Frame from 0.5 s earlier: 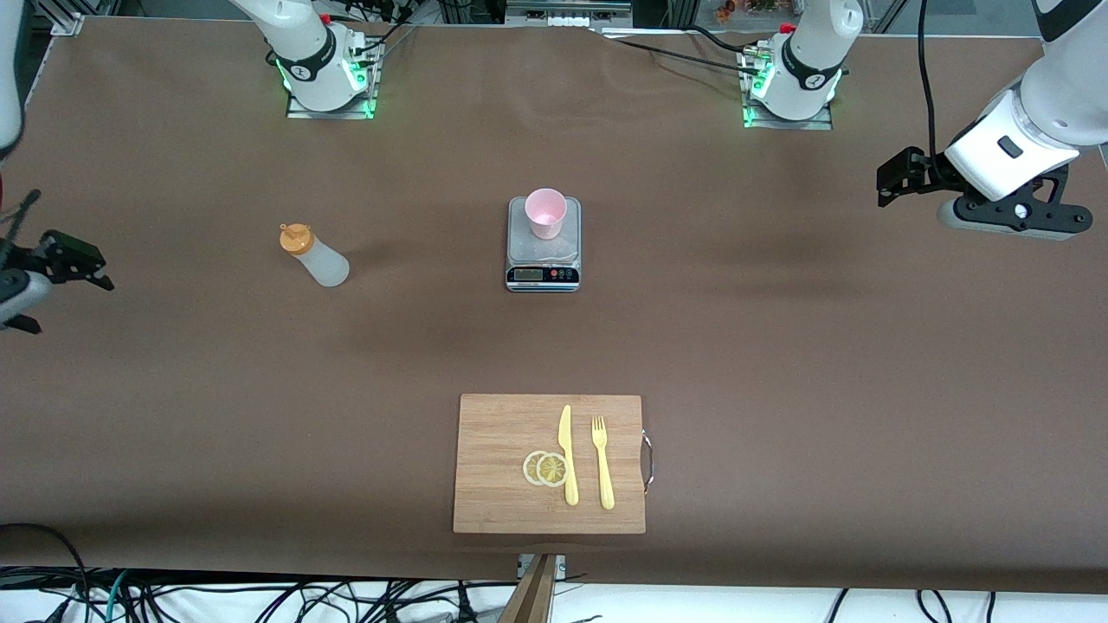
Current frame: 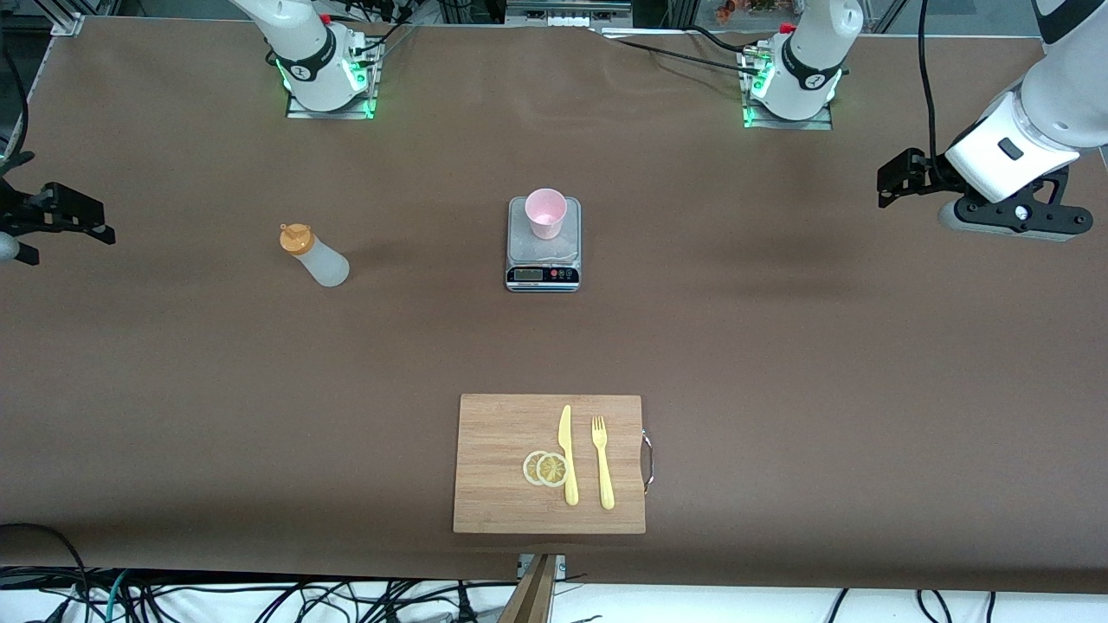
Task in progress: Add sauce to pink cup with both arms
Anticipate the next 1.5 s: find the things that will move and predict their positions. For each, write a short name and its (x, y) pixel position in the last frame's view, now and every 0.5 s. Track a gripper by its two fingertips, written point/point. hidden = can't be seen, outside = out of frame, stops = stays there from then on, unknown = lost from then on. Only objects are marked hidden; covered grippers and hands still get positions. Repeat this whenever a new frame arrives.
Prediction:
robot's right gripper: (38, 259)/(109, 240) (48, 250)/(115, 233) (55, 235)/(121, 223) (62, 236)/(127, 229)

